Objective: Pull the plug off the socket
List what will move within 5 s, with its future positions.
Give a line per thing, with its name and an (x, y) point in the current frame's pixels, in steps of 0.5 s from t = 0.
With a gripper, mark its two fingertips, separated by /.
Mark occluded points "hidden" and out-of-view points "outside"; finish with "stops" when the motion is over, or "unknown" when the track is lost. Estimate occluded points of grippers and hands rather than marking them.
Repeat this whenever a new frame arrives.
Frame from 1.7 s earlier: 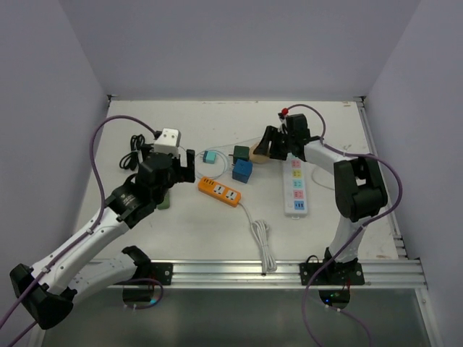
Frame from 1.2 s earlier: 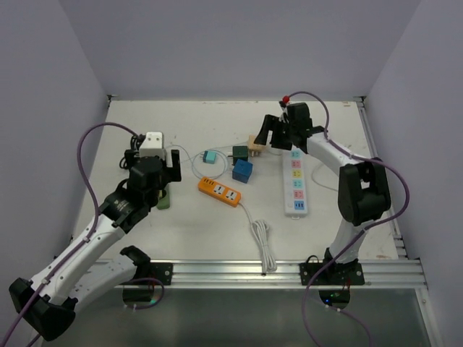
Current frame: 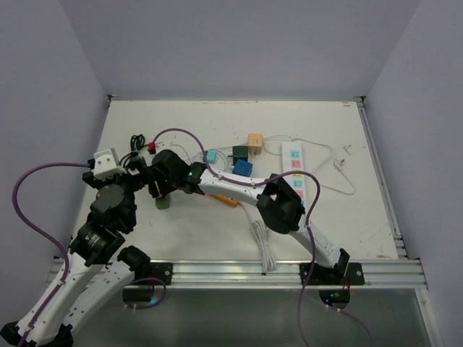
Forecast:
green power strip: (161, 179) (172, 185) (182, 192) (191, 198) (195, 200) (194, 200) (194, 199) (195, 199) (198, 197) (202, 196) (204, 195)
yellow plug: (158, 190) (173, 196) (189, 202) (198, 206) hidden hidden (203, 206) (205, 203) (209, 202) (213, 201) (214, 200)
yellow plug: (157, 179) hidden hidden hidden (194, 197) (194, 198) (195, 198) (197, 196) (201, 195) (204, 194) (205, 193)
light blue plug: hidden hidden hidden (181, 188) (186, 191) (186, 192) hidden hidden (195, 190) hidden hidden
teal plug: hidden hidden hidden (175, 182) (179, 185) hidden hidden hidden (186, 182) hidden hidden
robot's left gripper: (112, 166)/(142, 157) (112, 166)/(142, 156) (112, 166)/(141, 156) (125, 163)/(155, 157) (158, 171)/(184, 168) (168, 175)/(192, 174) (176, 178)/(194, 177) (188, 183)/(196, 184) (192, 184)/(194, 185) (195, 182)/(197, 183) (197, 181)/(199, 181)
robot's right gripper: (151, 191)/(166, 184) (150, 186)/(162, 182) (170, 190)/(176, 186) (198, 211)/(206, 201) (203, 212)/(213, 197) (203, 215)/(212, 204) (205, 214)/(210, 209) (207, 212)/(212, 207) (213, 208)/(217, 203) (215, 207)/(219, 201) (218, 205)/(222, 199)

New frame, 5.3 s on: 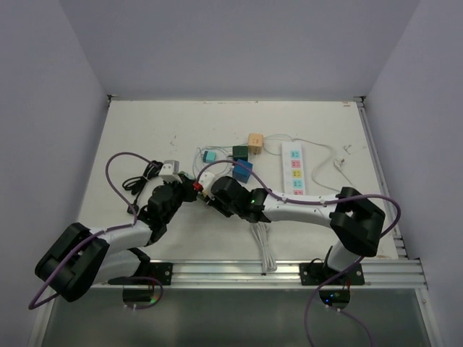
yellow plug: hidden (220, 197) (218, 199) (219, 198) (219, 198) (220, 197) hidden (218, 198) hidden hidden (258, 166)
robot's right gripper: (219, 205)/(223, 199) (222, 201)/(226, 196) (218, 206)/(223, 200) (221, 202)/(226, 198) (217, 206)/(222, 201) (221, 201)/(227, 197) (215, 205)/(220, 200) (221, 200)/(226, 197) (203, 210)/(208, 204) (231, 192)/(237, 188) (255, 168)/(261, 168)

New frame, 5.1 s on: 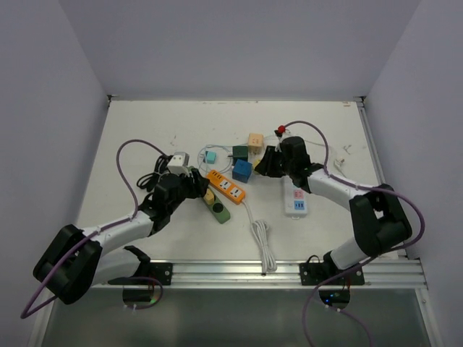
yellow plug: (208, 196) (208, 196) (208, 196) (208, 196) hidden hidden (213, 190) hidden hidden (268, 168) (266, 163)
robot's right gripper: (256, 169)/(261, 169) (249, 167)/(260, 168) (253, 165)/(263, 164) (215, 199)/(224, 190) (206, 200)/(216, 191) (206, 197)/(211, 193) (211, 189)/(216, 186) (207, 195)/(212, 190) (220, 188)/(225, 183) (271, 166)/(277, 166) (263, 157)/(268, 158)

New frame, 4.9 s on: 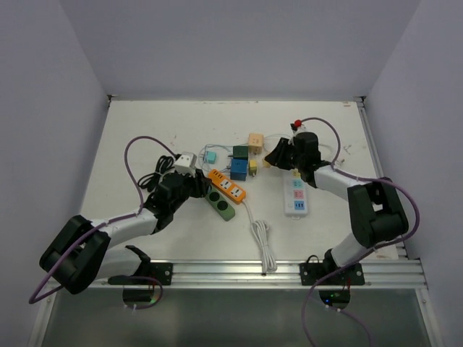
green power strip: (210, 194) (210, 194) (210, 194) (210, 194) (210, 194) (210, 193) (216, 198) (219, 200) stops
light blue plug: (205, 187) (205, 187) (205, 187) (205, 187) hidden hidden (208, 192) (209, 193) (210, 193) stops
teal plug: hidden hidden (198, 177) (198, 177) (198, 177) (198, 177) (200, 184) (201, 187) (202, 188) stops
robot's left gripper: (200, 177)/(210, 179) (200, 177)/(212, 179) (188, 182)/(204, 185) (174, 179)/(194, 180) (164, 180)/(186, 178) (165, 183)/(185, 181) (172, 187)/(190, 186) (188, 184)/(201, 186) (194, 183)/(204, 184) stops
robot's right gripper: (266, 158)/(271, 159) (258, 158)/(268, 160) (260, 150)/(273, 151) (218, 181)/(228, 174) (200, 188)/(210, 179) (201, 185)/(206, 180) (207, 193)/(212, 188) stops

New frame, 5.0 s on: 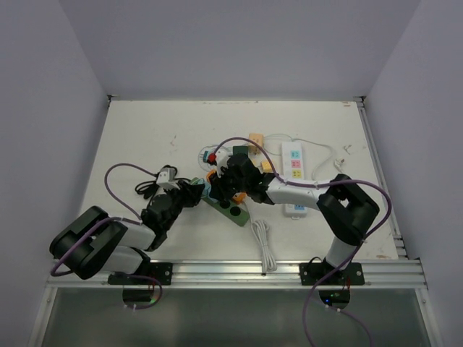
robot's left gripper: (197, 184)/(203, 184) (198, 183)/(202, 183) (193, 185)/(202, 184) (193, 193)/(202, 192) (197, 195)/(207, 195) (197, 189)/(207, 191) (199, 182)/(209, 184) stops

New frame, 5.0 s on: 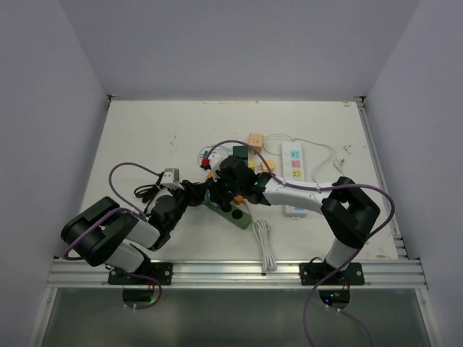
light blue plug: (213, 199) hidden hidden (215, 197) hidden (216, 195) hidden (219, 193) (219, 192) hidden (229, 181)
teal plug: (206, 194) hidden hidden (207, 192) hidden (209, 189) hidden (211, 187) (211, 186) hidden (213, 187)
robot's right gripper: (210, 200)/(215, 194) (210, 200)/(215, 194) (208, 201)/(213, 196) (213, 195)/(218, 191) (211, 198)/(216, 193) (213, 196)/(218, 191) (216, 193)/(221, 189) (212, 196)/(217, 191) (217, 188)/(222, 185) (213, 193)/(218, 187) (225, 180)/(231, 177)

